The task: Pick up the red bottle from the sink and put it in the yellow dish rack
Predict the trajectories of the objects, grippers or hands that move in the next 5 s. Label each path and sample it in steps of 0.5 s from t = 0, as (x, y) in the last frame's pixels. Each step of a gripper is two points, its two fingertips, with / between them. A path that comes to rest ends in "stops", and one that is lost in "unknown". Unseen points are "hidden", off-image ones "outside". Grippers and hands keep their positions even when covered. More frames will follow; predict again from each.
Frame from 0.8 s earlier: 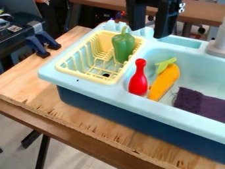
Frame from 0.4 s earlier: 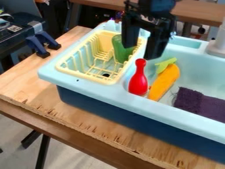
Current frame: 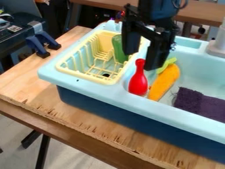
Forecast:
red bottle with orange label: (138, 89) (138, 88) (139, 87) (141, 87) (143, 88) (145, 83) (132, 50) (105, 23) (96, 42) (97, 65) (98, 70)
black robot gripper: (130, 53)/(151, 69) (122, 62)/(140, 75) (120, 68)/(135, 78) (126, 70)/(139, 79) (132, 72)/(143, 80) (136, 67)/(145, 74) (120, 34)/(130, 39) (92, 7)/(103, 12) (83, 29)/(94, 33) (83, 55)/(93, 58) (86, 48)/(102, 51)

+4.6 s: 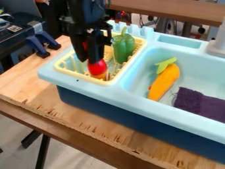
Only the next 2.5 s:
black robot gripper: (84, 60)/(94, 63) (86, 46)/(104, 48) (89, 31)/(115, 34) (110, 21)/(134, 29) (129, 30)/(151, 40) (129, 30)/(151, 40)

